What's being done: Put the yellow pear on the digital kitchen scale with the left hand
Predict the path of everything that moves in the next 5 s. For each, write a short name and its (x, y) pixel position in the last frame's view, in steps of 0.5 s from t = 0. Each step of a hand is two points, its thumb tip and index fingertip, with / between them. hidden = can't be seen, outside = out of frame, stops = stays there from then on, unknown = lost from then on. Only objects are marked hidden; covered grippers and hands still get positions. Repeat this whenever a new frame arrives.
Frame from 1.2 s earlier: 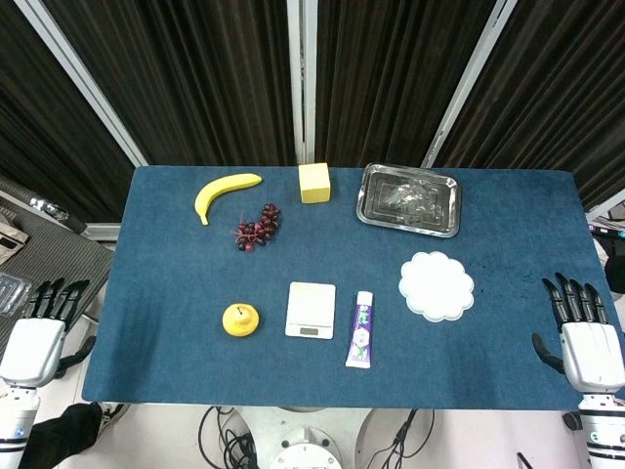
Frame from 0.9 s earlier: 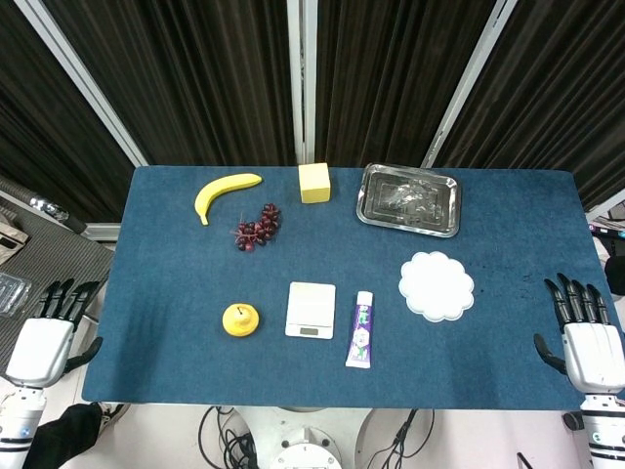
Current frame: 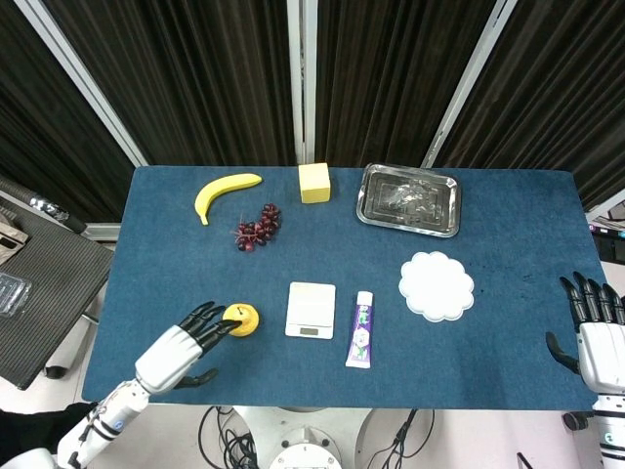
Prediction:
left robot hand: (216, 371)/(240, 323) (245, 378)/(277, 338) (258, 380)/(292, 341) (267, 377)/(300, 340) (266, 368)/(301, 333) (269, 363)/(302, 330) (270, 364)/(302, 331) (270, 365)/(302, 332) (269, 365)/(300, 331) (265, 363)/(295, 328) (264, 362)/(295, 328)
right robot hand: (549, 333)/(561, 278) (552, 329)/(565, 275) (558, 329)/(572, 276) (566, 329)/(584, 276) (568, 328)/(586, 274) (567, 328)/(584, 275) (567, 330)/(583, 276) (566, 331)/(583, 277) (567, 331)/(583, 278) (565, 331)/(581, 278) (563, 331)/(577, 278)

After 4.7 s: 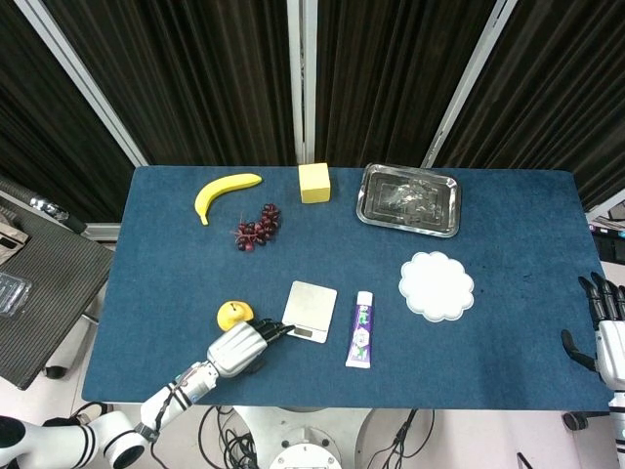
yellow pear: (235, 317) (235, 317) (235, 317) (235, 317) (238, 317) (240, 314) (267, 307) (294, 300) (304, 296) stops
left robot hand: (264, 362)/(295, 327) (265, 362)/(295, 328) (271, 356)/(300, 319) (236, 331)/(252, 280) (241, 337)/(257, 286) (248, 333)/(258, 296) (277, 324)/(284, 295) (307, 316)/(311, 288) (317, 312)/(321, 282) (317, 311)/(321, 274) (281, 315)/(287, 268)
right robot hand: (564, 330)/(579, 278) (561, 331)/(575, 278) (562, 330)/(576, 278) (563, 329)/(578, 276) (565, 329)/(580, 276) (565, 329)/(579, 275) (574, 328)/(592, 275) (588, 327)/(611, 274) (595, 326)/(619, 273) (592, 325)/(615, 272) (581, 324)/(601, 272)

